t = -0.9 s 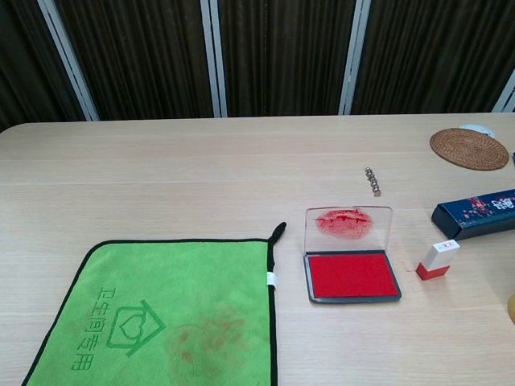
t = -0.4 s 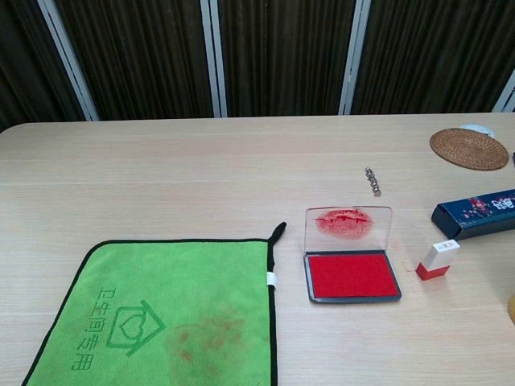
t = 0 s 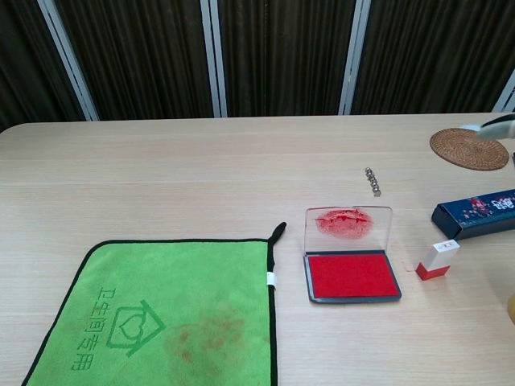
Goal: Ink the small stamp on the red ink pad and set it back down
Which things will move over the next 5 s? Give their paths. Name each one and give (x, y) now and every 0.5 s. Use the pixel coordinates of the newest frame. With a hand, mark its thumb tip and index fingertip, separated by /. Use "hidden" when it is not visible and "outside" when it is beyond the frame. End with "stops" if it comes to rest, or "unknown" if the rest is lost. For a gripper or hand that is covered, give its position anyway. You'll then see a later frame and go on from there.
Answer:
small clear stamp with red base: (438, 261) (438, 261) (438, 261) (438, 261) (436, 252) (393, 238) (353, 242) (352, 256) (355, 259) (360, 259) (389, 239)
grey robot hand: (513, 189)/(478, 134) (464, 261)/(422, 217) (449, 261)/(420, 237) (442, 261)/(423, 246) (436, 252)/(425, 241) (393, 239)/(380, 229) (350, 243)/(337, 233) (347, 257)/(336, 248) (350, 260)/(340, 251) (355, 261)/(345, 252) (385, 238)/(374, 230)

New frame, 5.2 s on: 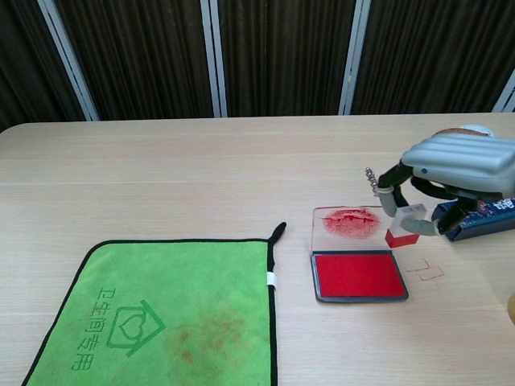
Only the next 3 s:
small clear stamp with red base: (406, 226) (437, 248) (439, 255) stops
grey robot hand: (403, 224)/(392, 215) (434, 247)/(423, 238) (440, 257)/(423, 244) (452, 242)/(422, 217) (465, 212)/(430, 179) outside outside

